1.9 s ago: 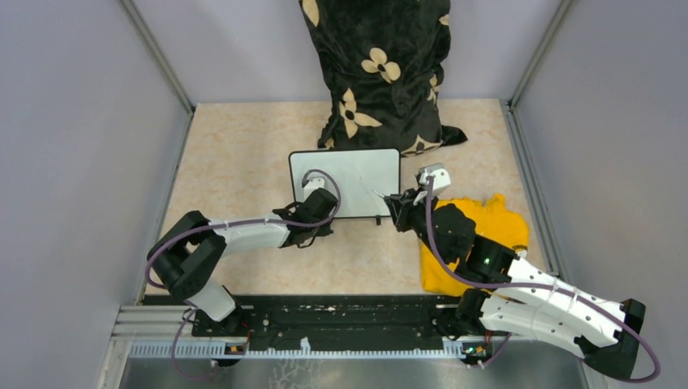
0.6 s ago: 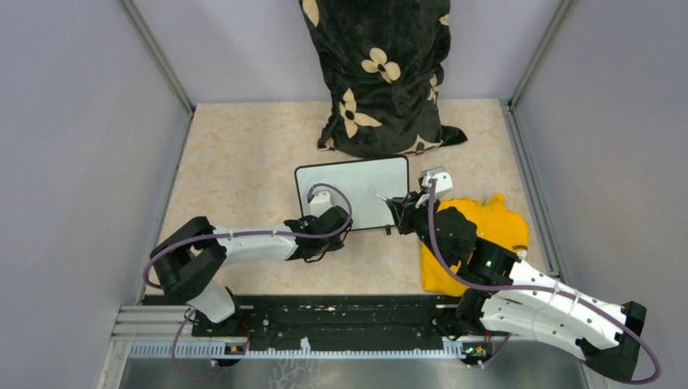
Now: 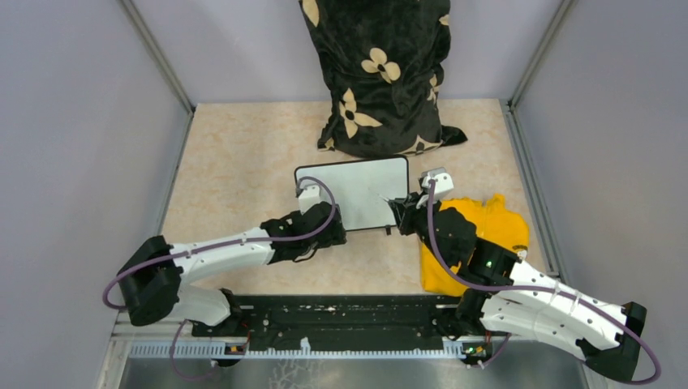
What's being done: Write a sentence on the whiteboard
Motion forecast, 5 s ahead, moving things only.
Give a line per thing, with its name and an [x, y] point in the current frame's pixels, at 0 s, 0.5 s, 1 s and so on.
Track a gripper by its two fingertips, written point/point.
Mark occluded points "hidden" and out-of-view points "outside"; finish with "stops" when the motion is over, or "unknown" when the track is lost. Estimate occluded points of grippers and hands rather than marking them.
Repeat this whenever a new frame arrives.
white marker pen: [396, 204] [391, 198] [381, 197] [372, 193] [368, 195] [365, 196] [364, 196] [364, 196] [364, 197] [357, 207] [338, 208]
robot's left gripper: [318, 235]/[344, 231] [268, 176]/[297, 168] [257, 163]/[283, 154] [246, 177]/[270, 160] [242, 181]/[267, 164] [256, 175]/[280, 163] [278, 175]/[301, 174] [289, 179]/[304, 184] [297, 186]/[306, 190] [303, 193]/[308, 197] [304, 193]/[307, 196]
robot's right gripper: [392, 199]/[395, 199] [387, 192]/[390, 191] [373, 190]/[376, 188] [362, 187]/[365, 186] [356, 190]/[359, 189] [357, 190]/[359, 188] [356, 191]/[359, 190] [358, 190]/[360, 189] [360, 194]/[363, 193] [352, 201]/[355, 199] [329, 200]/[332, 199]

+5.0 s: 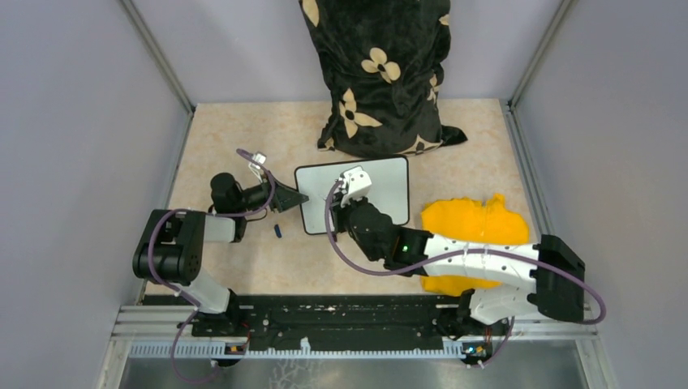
white marker pen: [337, 208] [326, 201] [324, 199] [324, 194] [324, 191] [326, 193] [330, 196] [331, 194] [332, 192] [330, 199] [328, 205]
robot's right gripper: [328, 199]/[331, 198] [322, 191]/[325, 190] [318, 188]/[322, 187] [319, 185]/[322, 184] [320, 184]/[323, 184] [323, 189]/[326, 189] [326, 191]/[329, 190] [328, 185]/[331, 184] [330, 185]/[332, 185] [328, 189]/[331, 189] [322, 204]/[324, 203]

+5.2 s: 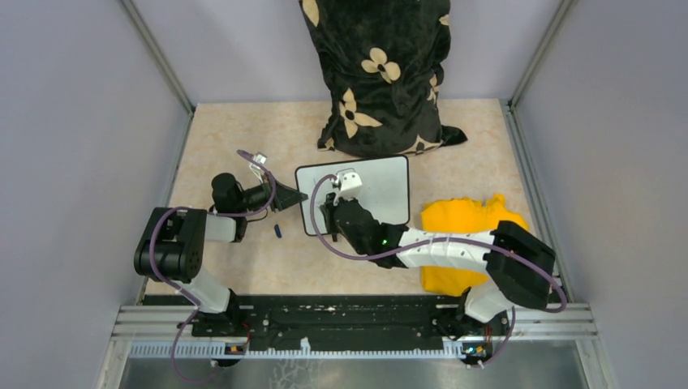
white marker pen: [327, 208] [333, 202] [339, 196] [341, 197] [342, 198] [344, 194] [341, 190] [340, 192] [346, 192] stops
robot's right gripper: [323, 205]/[326, 204] [335, 189]/[338, 188] [334, 191]/[337, 190] [334, 191]/[337, 191] [340, 193]/[343, 193] [341, 188]/[344, 187] [335, 185]/[338, 185] [334, 191]/[337, 190] [341, 185]/[344, 184] stops

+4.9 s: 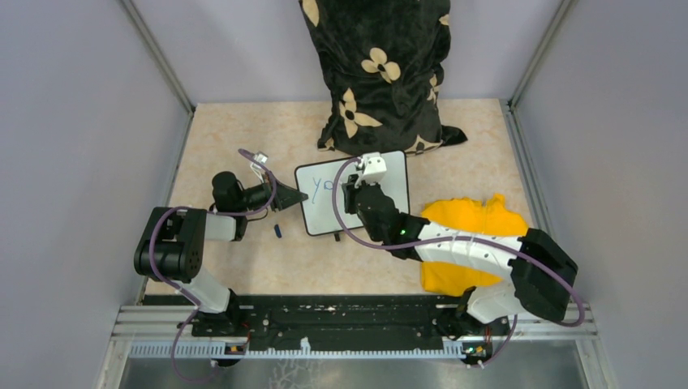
white marker pen: [349, 189] [352, 193] [354, 194] [354, 191] [355, 188] [360, 186] [369, 185] stops
robot's right gripper: [345, 184]/[348, 183] [347, 188]/[350, 188] [352, 191]/[355, 190] [354, 189]/[357, 189] [353, 183]/[356, 183] [352, 182]/[355, 181] [368, 175]/[371, 175] [370, 177]/[373, 177] [369, 179]/[372, 178] [364, 178]/[367, 178] [366, 187]/[369, 186]

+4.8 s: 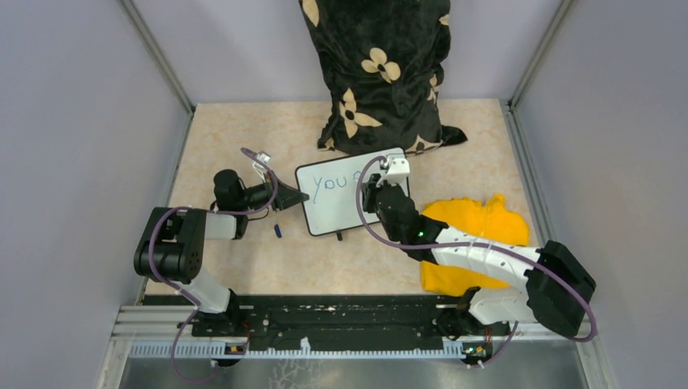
white marker pen: [369, 187] [376, 188] [381, 188] [382, 188] [380, 183] [376, 184] [379, 187] stops
robot's right gripper: [364, 183]/[367, 183] [371, 187]/[374, 186] [379, 183]/[382, 183] [379, 183]/[382, 183] [376, 178]/[379, 178] [373, 180]/[376, 180] [376, 186]/[379, 186] [379, 185]/[382, 185] [379, 179]/[382, 179] [379, 179]/[381, 179] [381, 184]/[384, 184]

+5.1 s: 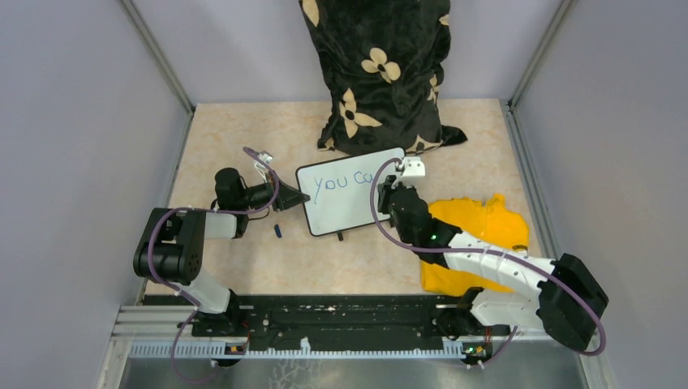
robot's right gripper: [381, 184]/[384, 184] [385, 179]/[388, 179] [384, 176]/[387, 176] [383, 177]/[386, 177] [384, 180]/[387, 180] [385, 183]/[388, 183] [383, 177]/[386, 177] [387, 171]/[390, 171] [388, 172]/[391, 172] [390, 178]/[393, 178] [392, 180]/[395, 181]

